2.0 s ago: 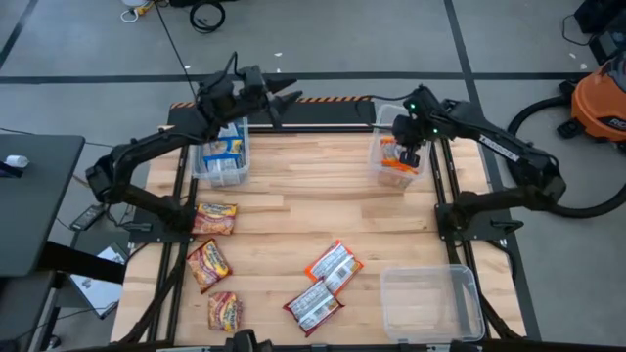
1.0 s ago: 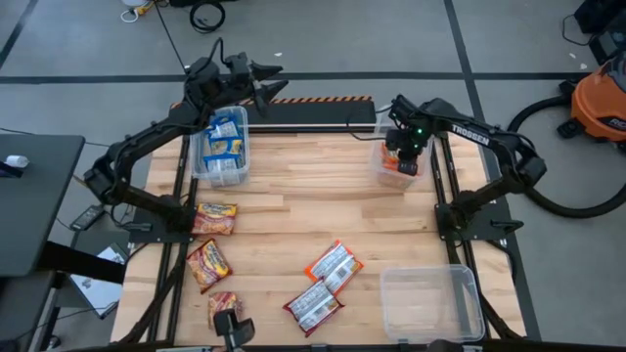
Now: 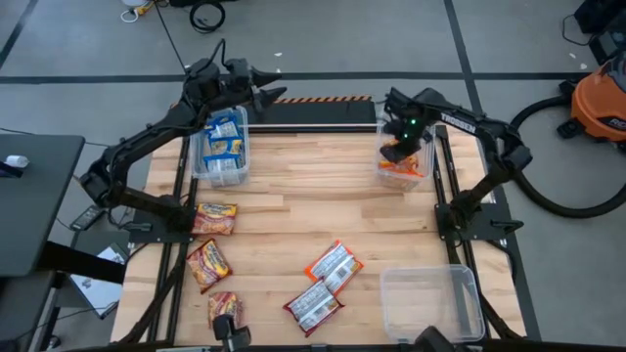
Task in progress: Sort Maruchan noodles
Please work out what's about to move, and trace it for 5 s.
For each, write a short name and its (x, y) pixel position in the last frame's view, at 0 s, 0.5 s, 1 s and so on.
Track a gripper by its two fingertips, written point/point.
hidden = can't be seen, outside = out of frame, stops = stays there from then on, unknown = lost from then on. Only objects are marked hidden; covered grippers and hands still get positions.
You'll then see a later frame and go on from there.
robot's left gripper: (282, 77)/(287, 89) (274, 69)/(280, 81) (270, 65)/(276, 77) (264, 60)/(271, 72) (263, 60)/(270, 71) (265, 63)/(271, 74) (271, 70)/(277, 81) (274, 74)/(280, 85) (282, 82)/(287, 92) stops
robot's right gripper: (395, 163)/(401, 160) (402, 156)/(410, 154) (402, 159)/(411, 159) (397, 152)/(405, 148) (402, 152)/(408, 147) (395, 157)/(401, 151) (403, 158)/(410, 152) (406, 158)/(411, 151) (403, 156)/(409, 150) stops

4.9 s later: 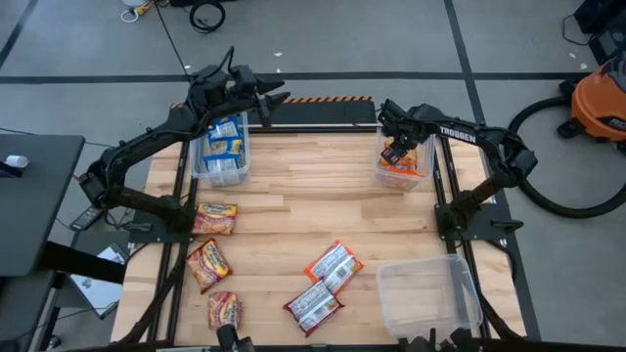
orange noodle packet: (401, 154) (406, 154) (408, 154) (409, 154) (414, 149) (414, 149) (410, 155) stops
robot's right gripper: (400, 150)/(406, 144) (402, 154)/(410, 150) (409, 157)/(417, 154) (409, 158)/(410, 157) (416, 145)/(416, 145) (413, 143)/(413, 143) (408, 149)/(409, 148) (413, 151)/(418, 145) (413, 162)/(413, 153) (409, 163)/(409, 155) (407, 155)/(407, 155)

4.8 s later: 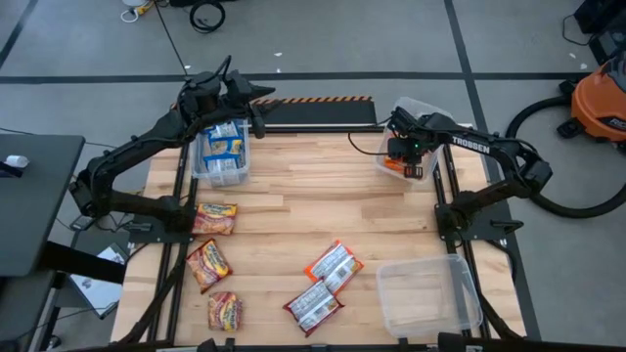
robot's left gripper: (275, 89)/(281, 101) (272, 86)/(279, 98) (270, 84)/(276, 96) (270, 84)/(276, 96) (270, 84)/(276, 96) (269, 84)/(276, 95) (269, 84)/(276, 95) (269, 84)/(276, 95) (275, 89)/(281, 101) (300, 143)/(301, 156) (301, 211)/(298, 227)
robot's right gripper: (408, 158)/(408, 154) (403, 147)/(403, 147) (400, 162)/(402, 157) (388, 160)/(390, 154) (387, 169)/(389, 163) (389, 165)/(390, 161) (400, 160)/(400, 160) (403, 156)/(404, 151) (400, 146)/(402, 141) (389, 170)/(392, 165) (372, 203)/(376, 198)

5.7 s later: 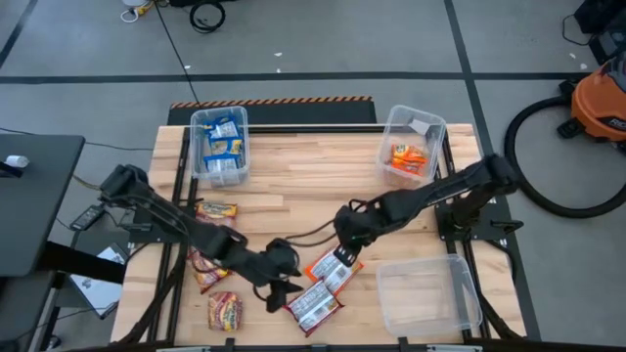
orange noodle packet with white label: (334, 268) (334, 268) (332, 269) (330, 269) (327, 270) (331, 255) (336, 240) (345, 207) (358, 161) (394, 121) (407, 117)
robot's left gripper: (301, 277)/(302, 290) (294, 286)/(297, 298) (294, 276)/(297, 287) (303, 265)/(307, 276) (303, 264)/(307, 274) (304, 261)/(308, 272) (291, 247)/(295, 258) (289, 231)/(294, 242) (284, 222)/(286, 234) (278, 193)/(282, 206) (282, 166)/(288, 178)
robot's right gripper: (343, 248)/(347, 242) (354, 260)/(360, 254) (355, 258)/(360, 253) (344, 261)/(348, 256) (338, 263)/(341, 259) (337, 256)/(338, 256) (343, 241)/(343, 241) (346, 211)/(346, 211) (364, 159)/(364, 159) (403, 122)/(403, 122) (432, 108)/(432, 107)

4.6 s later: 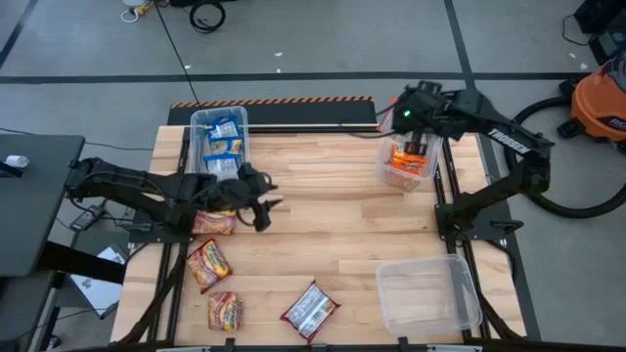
orange noodle packet with white label: (399, 115) (409, 117) (418, 119) (415, 114) (412, 134) (412, 139) stops
robot's left gripper: (278, 188)/(283, 200) (282, 166)/(288, 178) (284, 172)/(289, 183) (284, 173)/(289, 184) (284, 172)/(289, 183) (283, 177)/(289, 187) (265, 175)/(269, 186) (268, 238)/(264, 251) (267, 294)/(264, 307) (267, 325)/(268, 337) (280, 311)/(284, 321)
robot's right gripper: (409, 118)/(409, 118) (434, 108)/(434, 108) (419, 109)/(419, 109) (415, 105)/(415, 105) (420, 127)/(420, 127) (419, 143)/(419, 141) (415, 146)/(417, 138) (359, 173)/(362, 165) (327, 242)/(330, 235) (325, 290)/(329, 281) (328, 300)/(331, 291)

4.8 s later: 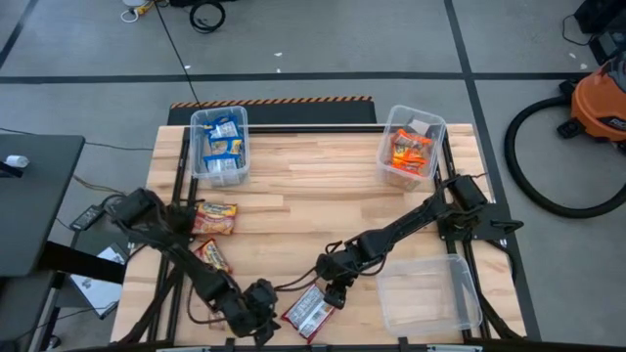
dark red noodle packet with white label: (310, 312) (312, 311) (312, 310) (323, 283) (344, 263) (393, 284) (408, 294) (396, 298) hidden hidden hidden
large clear plastic bin: (428, 297) (428, 297) (428, 297) (428, 297) (428, 297) (428, 297) (428, 297) (427, 297) (421, 296) (415, 294) (408, 291)
robot's left gripper: (277, 318)/(280, 328) (285, 305)/(289, 315) (287, 303)/(291, 314) (269, 293)/(272, 304) (258, 241)/(261, 254) (259, 229)/(261, 242) (257, 236)/(258, 250) (243, 246)/(243, 259) (239, 248)/(240, 261) (238, 251)/(239, 264) (244, 254)/(245, 267)
robot's right gripper: (329, 300)/(332, 291) (329, 300)/(331, 292) (327, 302)/(329, 297) (333, 285)/(333, 285) (351, 261)/(351, 261) (421, 285)/(421, 285) (429, 298)/(429, 297) (399, 305)/(399, 305) (390, 303)/(390, 303) (386, 300)/(386, 299) (379, 304)/(379, 303)

